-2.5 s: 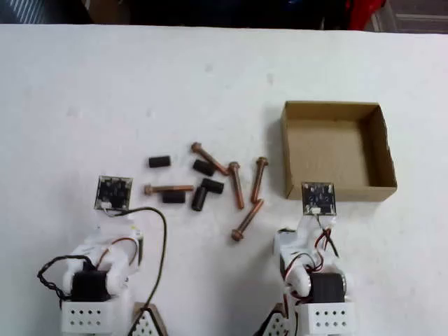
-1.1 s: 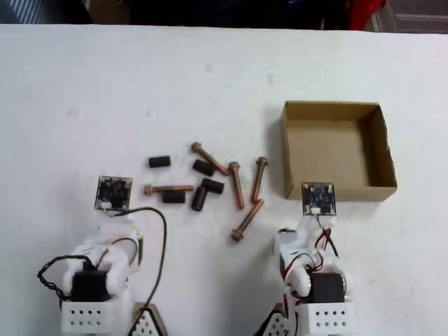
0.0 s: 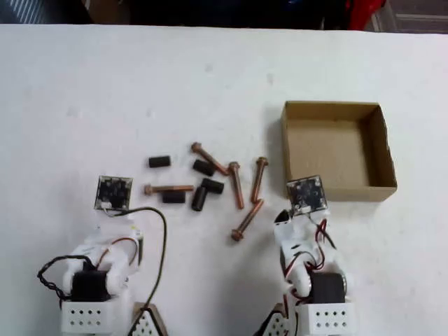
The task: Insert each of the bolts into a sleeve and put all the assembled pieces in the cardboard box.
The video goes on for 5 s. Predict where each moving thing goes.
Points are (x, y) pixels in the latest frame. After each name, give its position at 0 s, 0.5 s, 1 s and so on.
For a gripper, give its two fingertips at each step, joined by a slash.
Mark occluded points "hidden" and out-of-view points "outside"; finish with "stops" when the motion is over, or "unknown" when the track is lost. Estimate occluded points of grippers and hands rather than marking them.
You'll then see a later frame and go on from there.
right gripper: (298, 212)/(306, 211) (285, 193)/(295, 189) (271, 174)/(284, 168) (254, 172)/(267, 163) (234, 181)/(246, 168) (214, 190)/(225, 174) (208, 195)/(216, 177) (210, 193)/(215, 179) (212, 185)/(217, 173) (216, 169)/(222, 158) (252, 166)/(262, 155)

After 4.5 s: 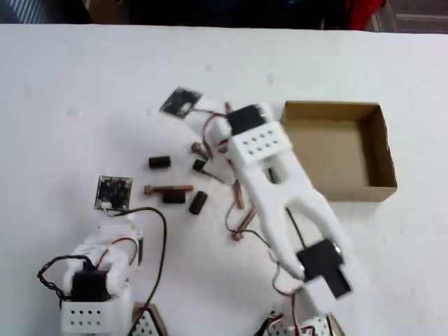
left gripper: (118, 231)/(111, 231) (118, 231)/(111, 231) (118, 231)/(111, 231) (118, 231)/(111, 231) (118, 231)/(111, 231) (118, 231)/(111, 231) (111, 216)/(104, 215) (106, 208)/(99, 206) (114, 204)/(107, 199) (133, 193)/(126, 185) (151, 182)/(146, 171)
right gripper: (216, 169)/(222, 158) (252, 166)/(262, 155) (275, 200)/(286, 190) (281, 200)/(293, 193) (282, 202)/(294, 196) stops

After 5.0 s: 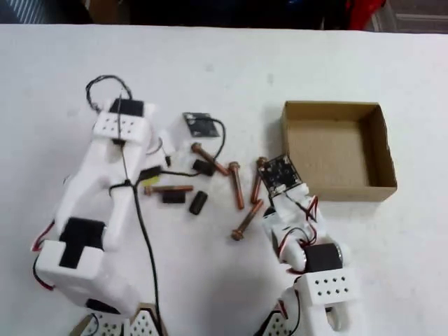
copper-coloured bolt: (169, 189) (169, 189) (169, 186) (169, 176) (169, 176) (169, 175) (169, 175) (169, 174) (169, 174) (169, 175) (158, 180)
left gripper: (151, 182)/(146, 171) (151, 197)/(149, 175) (153, 199)/(152, 175) (153, 193)/(153, 170) (153, 184)/(153, 164) (158, 177)/(160, 159) (158, 180)/(160, 164) (159, 177)/(160, 167) (159, 177)/(160, 168) (158, 178)/(160, 169) (147, 183)/(148, 173)

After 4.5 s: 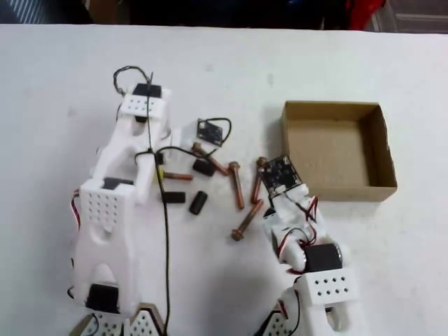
copper-coloured bolt: (169, 175) (158, 180) (148, 184) (137, 189) (138, 187) (132, 185) (132, 191) stops
left gripper: (158, 178)/(160, 169) (147, 183)/(148, 173) (135, 188)/(137, 178) (124, 192)/(126, 182) (126, 190)/(128, 180) (120, 189)/(122, 177) (119, 193)/(121, 175) (119, 185)/(118, 167) (125, 167)/(118, 153) (130, 161)/(119, 150) (134, 173)/(121, 165)

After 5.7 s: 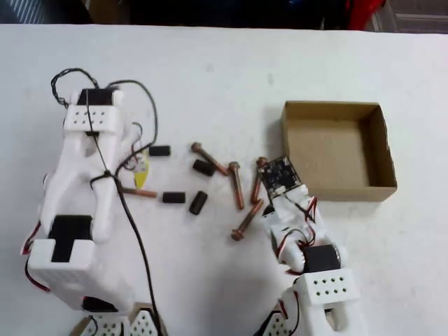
copper-coloured bolt: (132, 191) (132, 191) (132, 191) (132, 193) (132, 194) (132, 194) (132, 194) (130, 193) (122, 202) (129, 196) (134, 189)
left gripper: (139, 188)/(123, 184) (138, 180)/(122, 183) (134, 183)/(123, 188) (130, 188)/(124, 193) (130, 190)/(124, 195) (129, 190)/(120, 196) (129, 190)/(120, 196) (126, 189)/(118, 196) (114, 192)/(109, 200) (129, 187)/(122, 190) (139, 182)/(131, 180)

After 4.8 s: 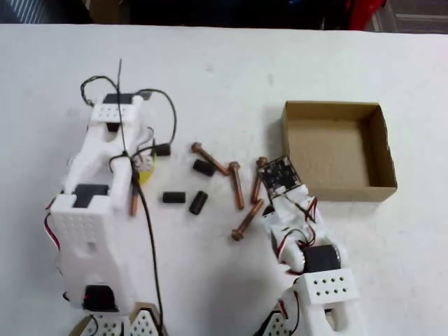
copper-coloured bolt: (135, 192) (132, 185) (131, 185) (131, 185) (130, 182) (131, 182) (131, 182) (130, 183) (126, 191) (121, 198) (118, 204)
left gripper: (140, 183)/(132, 182) (138, 178)/(130, 176) (137, 178)/(129, 176) (138, 178)/(129, 175) (137, 174)/(128, 171) (138, 175)/(129, 172) (138, 175)/(129, 172) (137, 177)/(129, 174) (133, 181)/(124, 179) (128, 186)/(119, 184) (125, 190)/(115, 188)
right gripper: (283, 205)/(295, 199) (283, 205)/(295, 199) (283, 205)/(295, 199) (283, 205)/(295, 199) (283, 205)/(295, 199) (283, 205)/(295, 199) (283, 205)/(295, 199) (278, 204)/(290, 198) (252, 200)/(263, 192) (226, 196)/(237, 186) (205, 193)/(216, 181)

